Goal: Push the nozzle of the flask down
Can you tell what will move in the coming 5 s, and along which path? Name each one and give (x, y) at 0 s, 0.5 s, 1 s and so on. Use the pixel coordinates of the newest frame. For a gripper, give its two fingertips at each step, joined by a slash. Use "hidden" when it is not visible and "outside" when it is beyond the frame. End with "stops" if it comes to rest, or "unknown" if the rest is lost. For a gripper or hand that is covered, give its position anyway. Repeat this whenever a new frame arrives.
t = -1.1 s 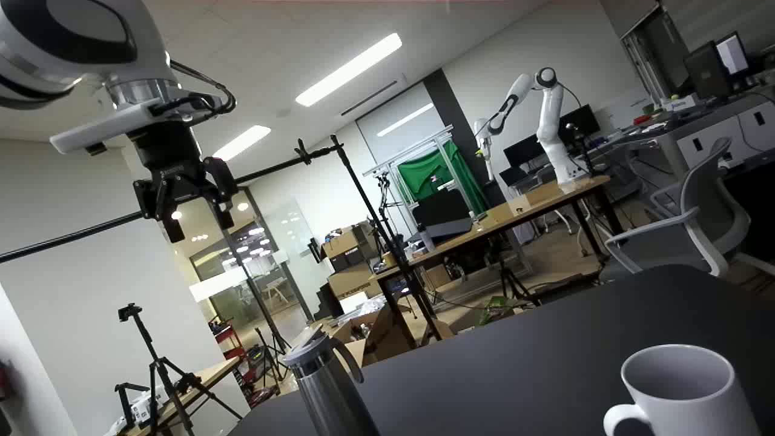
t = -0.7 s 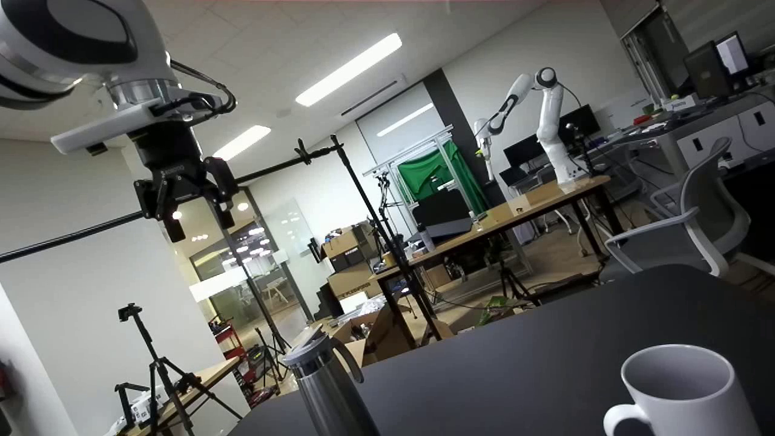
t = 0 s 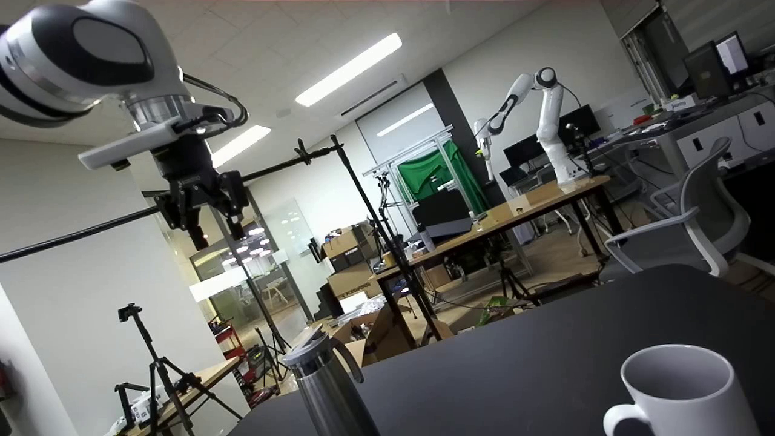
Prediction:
black robot gripper: (202, 248)/(240, 237) (248, 275)/(260, 271) (274, 287)/(279, 286) (285, 303)/(290, 301) (297, 319)/(302, 317) (308, 332)/(313, 330) (314, 335)/(319, 333) (315, 339)/(320, 337) (308, 335)/(313, 332) (283, 309)/(301, 300) (260, 294)/(295, 274)

